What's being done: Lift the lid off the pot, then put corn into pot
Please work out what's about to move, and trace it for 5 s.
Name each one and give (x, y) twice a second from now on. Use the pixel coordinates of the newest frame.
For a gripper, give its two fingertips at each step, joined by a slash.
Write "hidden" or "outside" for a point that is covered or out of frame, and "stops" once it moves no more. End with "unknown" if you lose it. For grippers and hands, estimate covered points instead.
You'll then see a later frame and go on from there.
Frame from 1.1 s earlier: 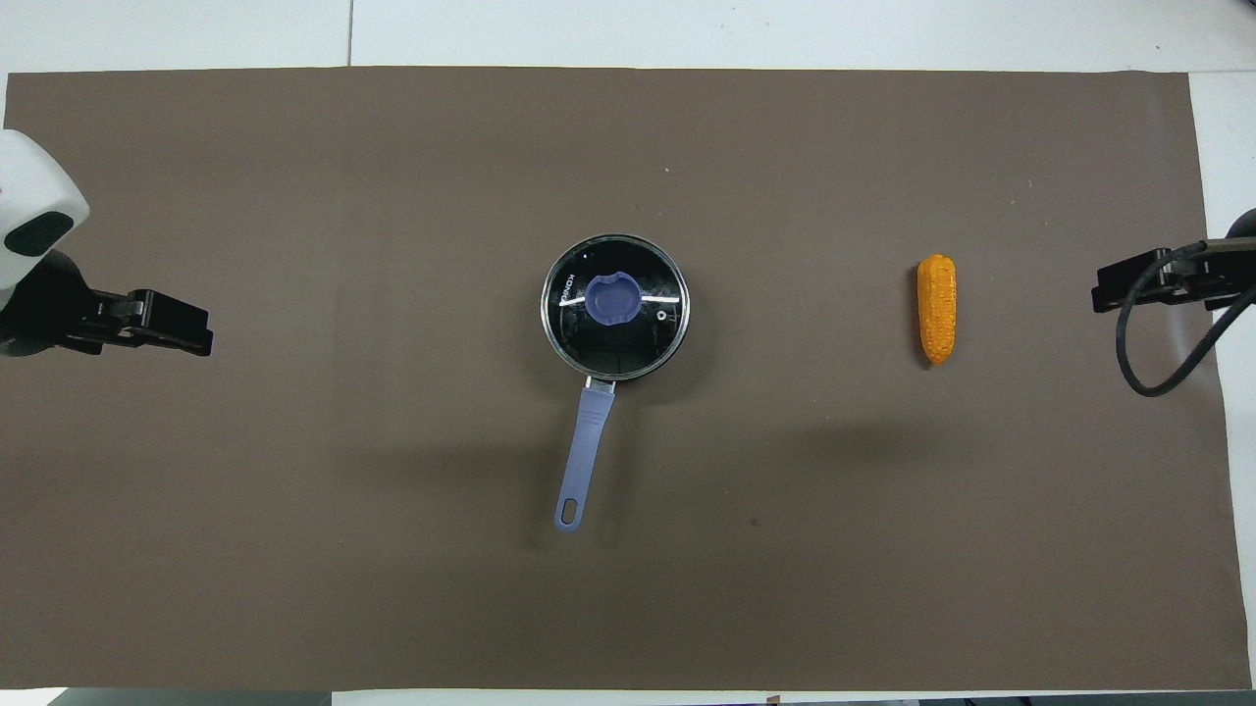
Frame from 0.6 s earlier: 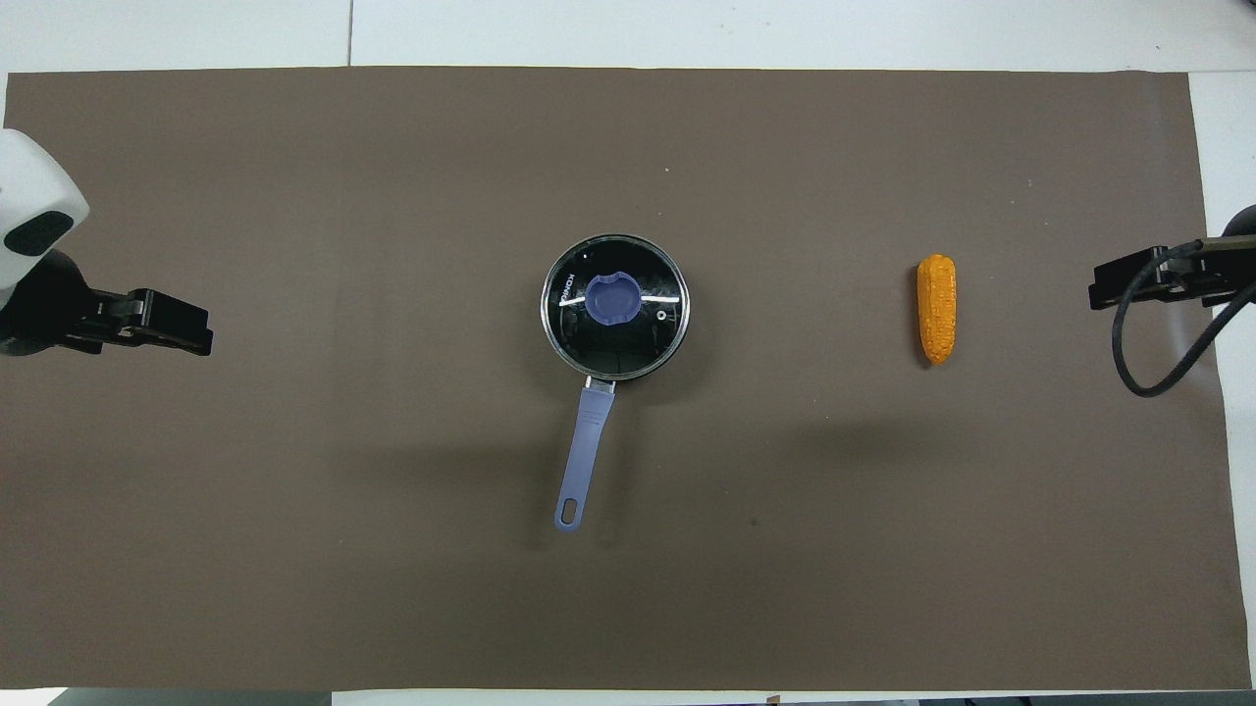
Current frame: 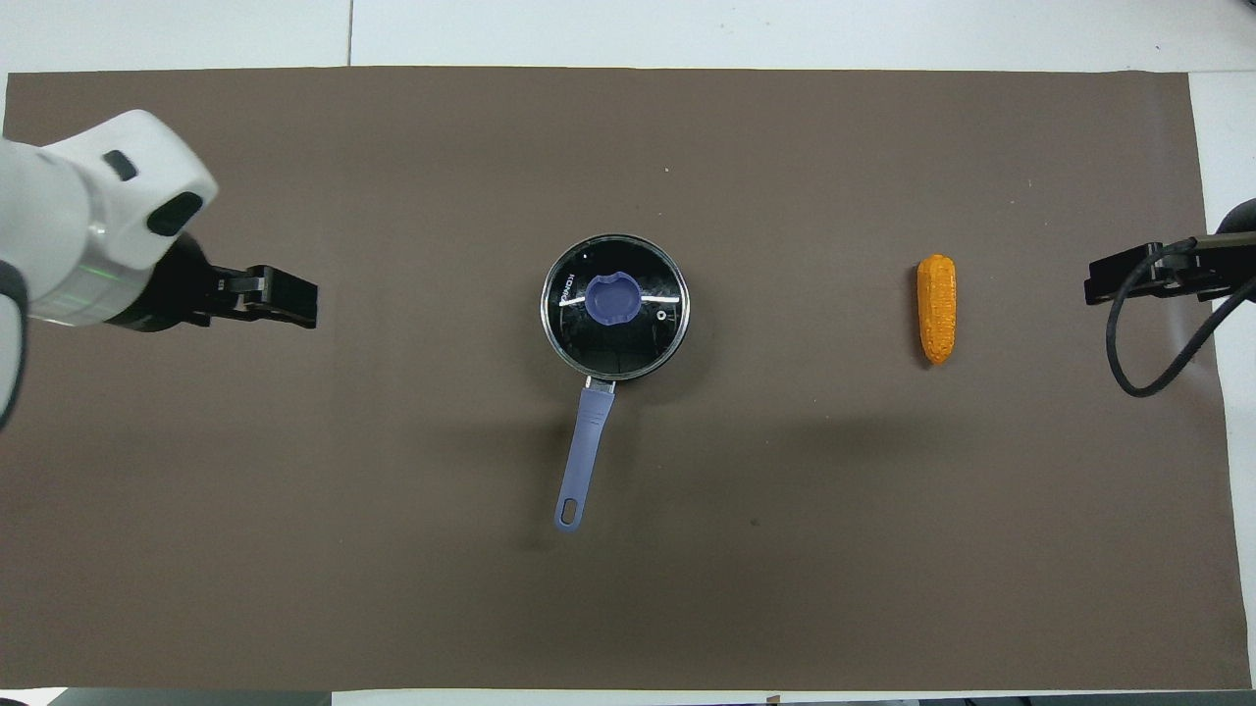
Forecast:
glass lid with blue knob: (614, 308) (614, 308) (614, 308) (614, 308) (614, 308) (614, 308) (614, 308) (614, 308) (583, 297) (471, 257) (289, 241)
orange corn cob: (936, 308) (936, 308) (936, 308) (936, 308) (936, 308) (936, 308) (936, 301) (944, 298) (903, 292) (816, 292) (661, 301)
robot's left gripper: (302, 313)/(203, 313) (549, 269)/(461, 274) (622, 266)/(541, 275) (645, 279)/(565, 286) (643, 279)/(566, 286) (648, 288)/(571, 295) (646, 290)/(576, 297) (639, 292)/(585, 297) (637, 285)/(582, 291) (532, 242)/(471, 254) (285, 214)/(225, 221)
robot's right gripper: (1199, 289)/(1094, 292) (1146, 269)/(1049, 274) (1032, 294)/(954, 295) (973, 309)/(904, 307) (969, 316)/(905, 313) (946, 319)/(915, 318) (943, 310)/(913, 311) (961, 307)/(928, 308) (934, 302)/(901, 304) (871, 302)/(838, 301) (659, 311)/(626, 309)

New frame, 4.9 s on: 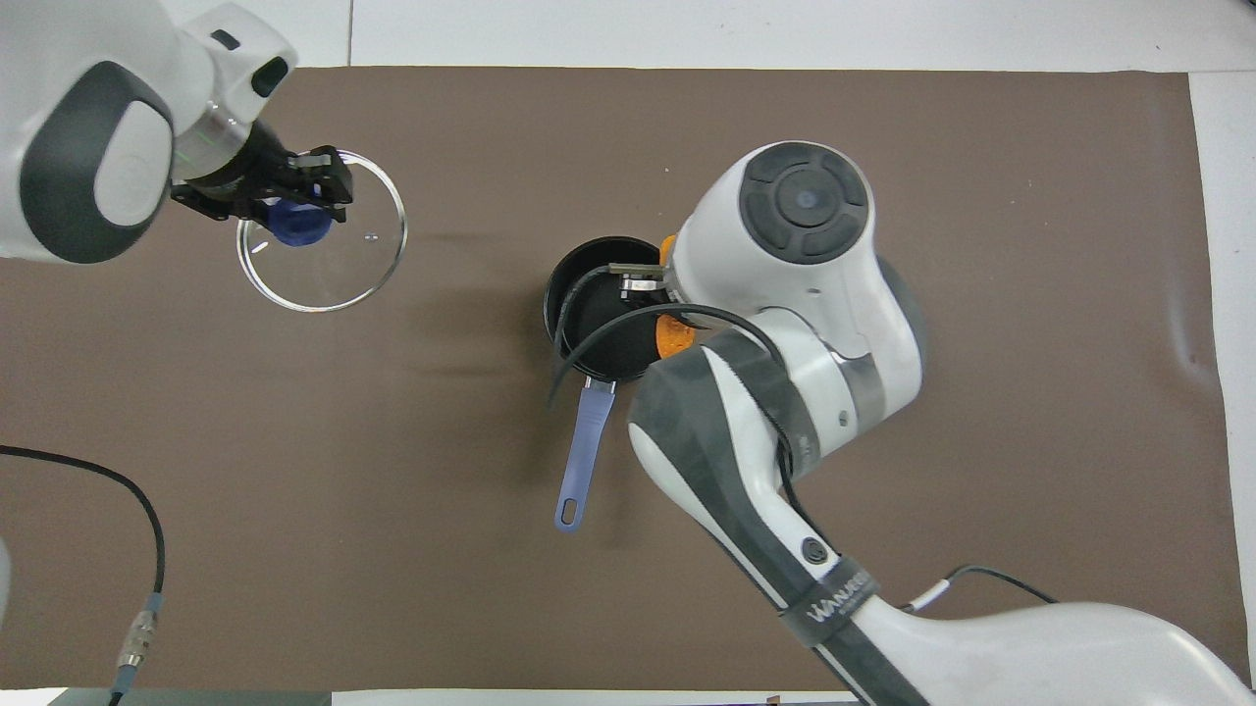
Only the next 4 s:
glass lid with blue knob: (322, 229) (208, 271) (212, 310) (224, 316) stops
orange corn cob: (677, 298) (622, 308) stops
robot's left gripper: (345, 210)/(284, 219) (212, 258)/(158, 262) (216, 298)/(167, 302) (227, 302)/(178, 307) (223, 275)/(152, 281) (234, 265)/(153, 268) (205, 311)/(109, 310) (200, 324)/(100, 324) (197, 324)/(95, 325)
robot's right gripper: (698, 313)/(665, 310) (634, 311)/(604, 311) (642, 320)/(607, 318) (712, 290)/(633, 285) (963, 266)/(861, 267) (1126, 294)/(1011, 297) (1128, 303)/(1019, 308) (1154, 297)/(1046, 304) (1159, 307)/(1050, 314)

